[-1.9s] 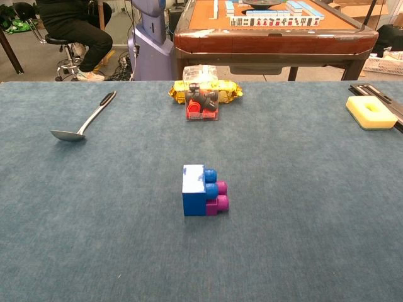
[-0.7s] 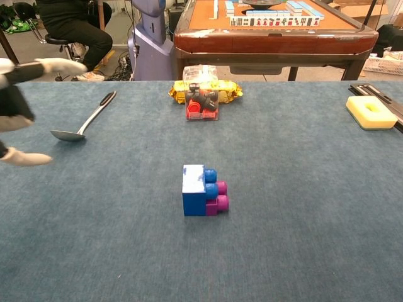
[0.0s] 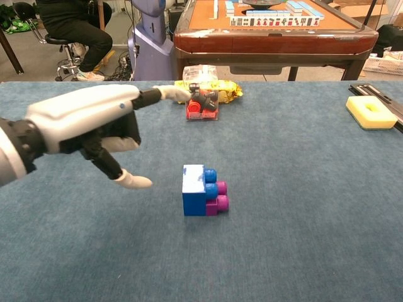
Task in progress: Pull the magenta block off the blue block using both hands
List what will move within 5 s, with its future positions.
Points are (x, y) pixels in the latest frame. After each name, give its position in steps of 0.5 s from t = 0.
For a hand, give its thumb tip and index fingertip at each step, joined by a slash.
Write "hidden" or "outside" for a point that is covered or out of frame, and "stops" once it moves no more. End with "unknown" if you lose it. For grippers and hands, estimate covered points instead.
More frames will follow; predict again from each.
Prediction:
blue block: (198, 191) (198, 191) (198, 191) (198, 191) (198, 191) (197, 189) (196, 187) (196, 187) (196, 189) (192, 185) (184, 168)
magenta block: (216, 198) (216, 198) (216, 198) (216, 198) (216, 198) (214, 198) (213, 198) (213, 198) (213, 199) (209, 196) (203, 176)
left hand: (152, 183)/(191, 97) (182, 196)/(220, 110) (194, 200)/(226, 120) (201, 203)/(231, 128) (201, 204)/(230, 132) (194, 203)/(219, 141) (188, 204)/(210, 154) (188, 205)/(207, 163) (190, 204)/(205, 167) (186, 201)/(199, 164) (181, 182)/(190, 143)

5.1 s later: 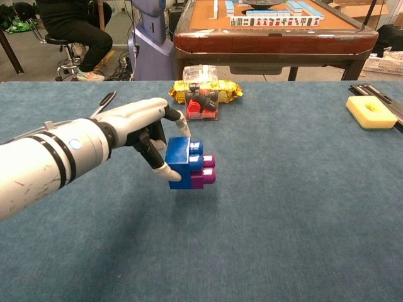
blue block: (183, 164) (180, 126) (177, 91) (176, 73) (178, 65) (177, 63) (179, 64) (182, 62) (184, 60) (188, 60) (188, 62)
magenta block: (202, 172) (203, 130) (201, 94) (200, 81) (201, 78) (200, 76) (202, 78) (205, 76) (207, 75) (210, 77) (210, 77)
left hand: (180, 178)/(188, 138) (182, 137)/(179, 104) (183, 98)/(172, 70) (183, 79)/(169, 50) (186, 69)/(170, 40) (185, 65)/(168, 37) (187, 67)/(170, 39) (190, 63)/(173, 36) (192, 61)/(174, 33) (196, 62)/(177, 34) (195, 62)/(177, 35)
right hand: outside (380, 91)/(342, 28) (351, 79)/(315, 26) (312, 62)/(284, 19) (282, 68)/(257, 27) (260, 72)/(240, 32) (237, 75)/(219, 36) (217, 78)/(202, 38) (206, 83)/(194, 38) (205, 85)/(195, 39) (205, 85)/(200, 44)

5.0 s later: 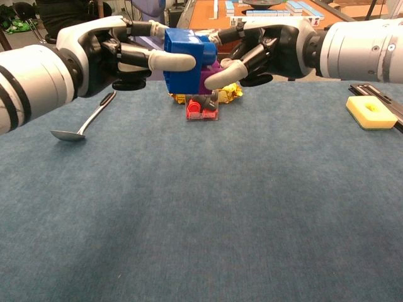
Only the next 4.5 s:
blue block: (188, 62) (188, 64) (190, 70) (188, 76) (185, 98) (183, 146) (174, 173) (157, 186) (153, 188) (152, 188)
magenta block: (210, 77) (215, 75) (222, 77) (228, 77) (246, 87) (278, 116) (299, 146) (319, 158) (318, 160) (317, 160)
left hand: (195, 62)/(177, 35) (193, 65)/(178, 40) (194, 74)/(182, 44) (192, 80)/(181, 49) (187, 104)/(179, 71) (183, 158)/(187, 119) (173, 184)/(182, 142) (153, 179)/(162, 121) (68, 144)/(82, 85) outside
right hand: (205, 85)/(200, 44) (210, 82)/(206, 53) (216, 85)/(210, 55) (226, 87)/(216, 59) (248, 99)/(232, 70) (283, 131)/(262, 102) (304, 159)/(278, 128) (311, 156)/(276, 103) (370, 136)/(328, 74) outside

